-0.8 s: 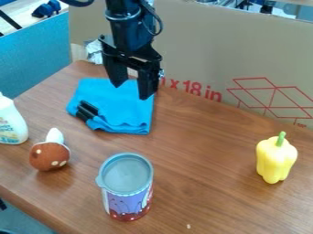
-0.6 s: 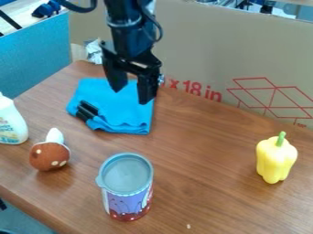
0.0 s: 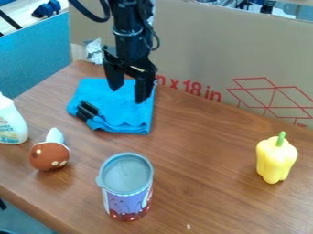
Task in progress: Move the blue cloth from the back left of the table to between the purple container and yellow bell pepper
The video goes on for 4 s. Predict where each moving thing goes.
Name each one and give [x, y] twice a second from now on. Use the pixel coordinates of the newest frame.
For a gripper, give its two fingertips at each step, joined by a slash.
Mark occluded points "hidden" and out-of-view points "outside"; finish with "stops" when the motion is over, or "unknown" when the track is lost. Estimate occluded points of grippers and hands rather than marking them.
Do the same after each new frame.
blue cloth with black clip: [114, 105] [114, 105] [114, 105] [118, 107] [138, 116] [183, 136] [195, 146] [199, 152] [199, 152]
black gripper: [114, 91]/[138, 103] [100, 92]/[124, 103] [82, 96]/[108, 105] [89, 105]/[115, 113] [109, 117]/[135, 125] [152, 131]/[176, 143] [163, 127]/[189, 141] [166, 118]/[194, 134] [166, 114]/[195, 131]

